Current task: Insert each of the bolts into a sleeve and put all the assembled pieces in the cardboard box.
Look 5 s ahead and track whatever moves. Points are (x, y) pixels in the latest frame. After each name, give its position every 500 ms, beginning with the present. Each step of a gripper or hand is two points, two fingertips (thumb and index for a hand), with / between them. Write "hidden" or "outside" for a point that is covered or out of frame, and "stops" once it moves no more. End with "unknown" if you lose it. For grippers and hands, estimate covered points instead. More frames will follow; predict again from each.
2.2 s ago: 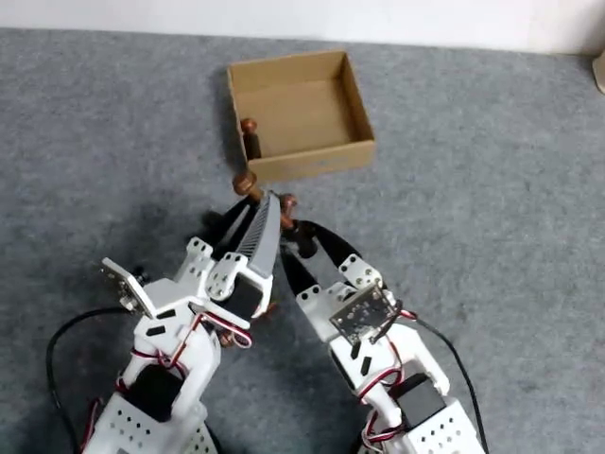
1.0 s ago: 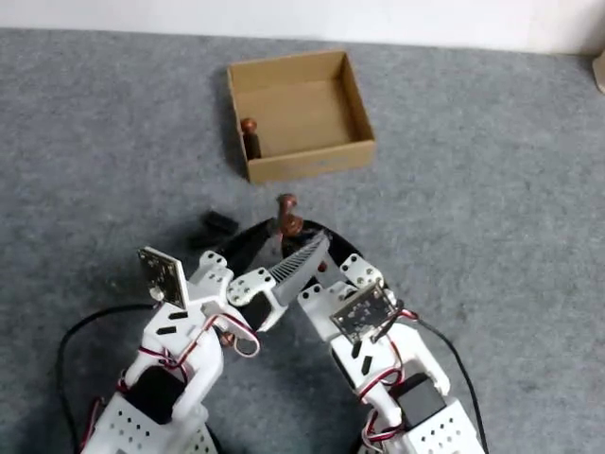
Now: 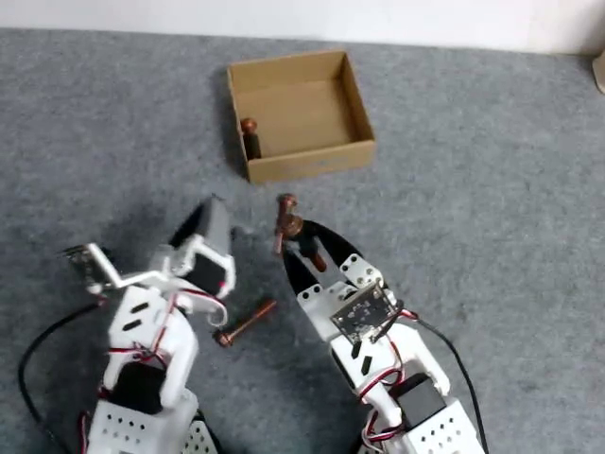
copper bolt: (304, 243) (323, 234) (327, 146) hidden hidden (339, 130) (335, 131) (327, 133) stops
black sleeve: (305, 242) (325, 235) (327, 149) hidden hidden (340, 133) (336, 135) (328, 136) stops
left gripper: (208, 199)/(216, 196) (177, 186)/(182, 184) (178, 201)/(182, 198) (179, 202)/(184, 199) (179, 202)/(184, 199) (179, 202)/(184, 199) (187, 205)/(193, 202) (200, 209)/(206, 207) (204, 214)/(210, 212) (203, 219)/(210, 217) (201, 223)/(210, 222)
right gripper: (284, 241)/(303, 221) (303, 233)/(323, 213) (310, 148)/(330, 134) (327, 84)/(346, 78) (324, 100)/(363, 82) (332, 87)/(388, 63) (360, 61)/(435, 41) (398, 38)/(503, 18) (391, 133)/(483, 105) (360, 217)/(434, 185) (330, 280)/(392, 246)
hand on the right: outside outside outside (435, 391)/(383, 375) (399, 365)/(353, 356) (431, 416)/(375, 409) outside outside outside outside outside

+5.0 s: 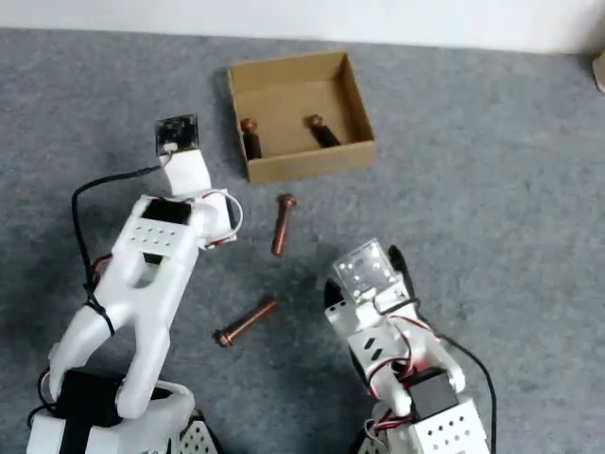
left gripper: (201, 223)/(210, 222) (201, 223)/(210, 222) (173, 214)/(181, 212) (100, 202)/(107, 200) (53, 206)/(61, 206) (56, 207)/(64, 208) (59, 208)/(68, 209) stops
right gripper: (330, 280)/(392, 246) (326, 282)/(388, 247) (302, 295)/(357, 244) (237, 293)/(279, 222) (193, 251)/(233, 189) (199, 238)/(240, 179) (200, 237)/(242, 181) (200, 237)/(242, 183) (203, 240)/(244, 192) (214, 243)/(241, 210) (216, 237)/(245, 205)

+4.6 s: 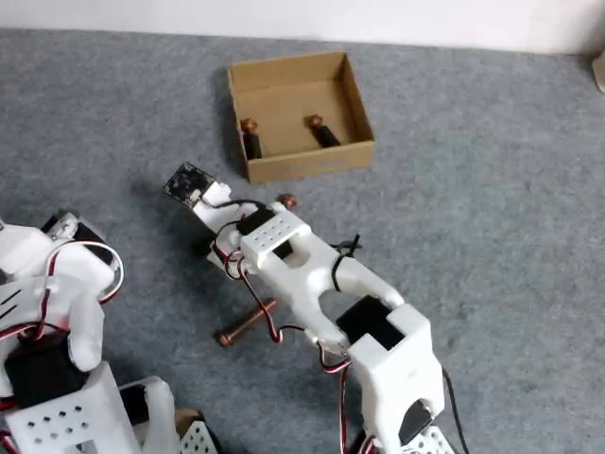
black sleeve: hidden (220, 225) hidden hidden hidden (219, 225) (241, 244) (272, 264) (331, 281) (357, 294) (358, 297)
black sleeve: (207, 245) (207, 246) (206, 246) (205, 246) (204, 246) (204, 246) (199, 256) (195, 264) hidden hidden hidden
left gripper: (61, 210)/(70, 211) (61, 210)/(70, 211) (61, 210)/(70, 211) (60, 211)/(68, 212) (57, 211)/(65, 212) (59, 211)/(67, 212) (67, 211)/(75, 212) (91, 216)/(102, 215) (180, 235)/(203, 227) (249, 236)/(286, 234) (269, 232)/(314, 234)
right gripper: (216, 243)/(240, 214) (216, 236)/(246, 203) (215, 242)/(238, 214) (213, 239)/(230, 215) (212, 236)/(225, 217) (214, 235)/(227, 216) (236, 253)/(249, 235) (267, 273)/(280, 255) (325, 291)/(341, 275) (349, 303)/(367, 288) (350, 305)/(369, 290)

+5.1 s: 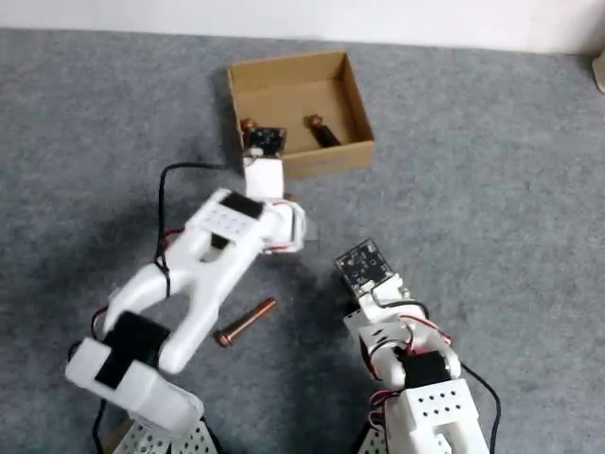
copper bolt: (283, 223) (283, 223) (299, 225) hidden hidden hidden hidden hidden hidden hidden hidden
black sleeve: (358, 297) (358, 297) (358, 297) (365, 298) (371, 297) (372, 294) (372, 292) (372, 292) hidden hidden hidden
left gripper: (269, 232)/(315, 234) (272, 236)/(318, 243) (292, 234)/(305, 236) (278, 254)/(291, 256) (269, 267)/(282, 269) stops
right gripper: (350, 305)/(369, 290) (350, 305)/(369, 290) (350, 305)/(369, 290) (359, 309)/(378, 294) (369, 315)/(412, 292) (361, 309)/(426, 283) (350, 302)/(412, 283) (349, 303)/(408, 285) (353, 299)/(403, 286) (359, 294)/(395, 289) (361, 295)/(390, 291)

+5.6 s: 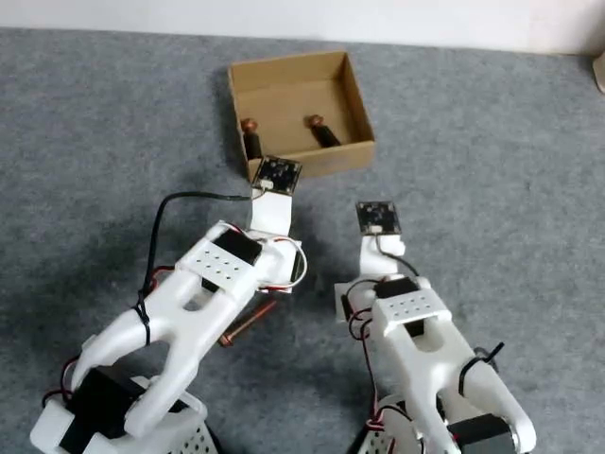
copper bolt: hidden hidden (293, 196) (280, 177) (300, 204) (294, 222) (267, 226) (268, 255) hidden (269, 270) (272, 270)
black sleeve: hidden hidden (342, 267) (323, 251) (320, 247) (325, 250) (334, 255) (342, 265) stops
left gripper: (269, 266)/(282, 268) (277, 267)/(289, 269) (280, 224)/(295, 228) (275, 194)/(291, 193) (297, 217)/(312, 218) (292, 235)/(306, 234) (264, 242)/(277, 236) (261, 275)/(275, 276) (263, 276)/(281, 278) (259, 253)/(307, 256) (268, 252)/(295, 255)
right gripper: (363, 295)/(384, 292) (361, 291)/(382, 288) (337, 275)/(358, 265) (310, 253)/(331, 238) (306, 248)/(326, 231) (312, 251)/(333, 236) (321, 257)/(342, 244) (330, 268)/(352, 256) (329, 264)/(352, 250) stops

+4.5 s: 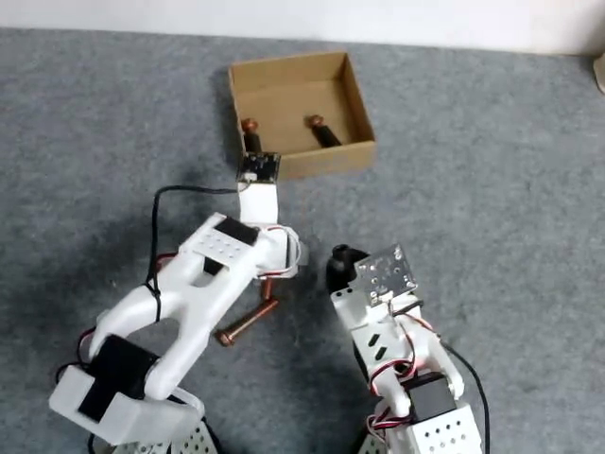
copper bolt: (269, 270) (272, 270) (269, 253) (257, 210) (257, 183) (305, 217) (311, 207) (314, 201) (312, 206) (319, 236) (320, 237)
black sleeve: (341, 260) (341, 260) (338, 257) (330, 249) (323, 243) stops
left gripper: (259, 253)/(307, 256) (268, 252)/(295, 255) (267, 234)/(283, 236) (252, 192)/(269, 192) (247, 164)/(266, 162) (286, 192)/(308, 189) (294, 184)/(318, 184) (299, 178)/(323, 178) (295, 184)/(320, 184) (303, 216)/(326, 214) (291, 211)/(332, 218)
right gripper: (329, 264)/(352, 250) (329, 264)/(352, 250) (325, 260)/(348, 246) (316, 250)/(338, 235) (308, 242)/(329, 227) (304, 242)/(323, 225) (304, 243)/(325, 226) (304, 243)/(325, 227) (305, 240)/(324, 223) (304, 243)/(325, 227) (307, 243)/(329, 226)

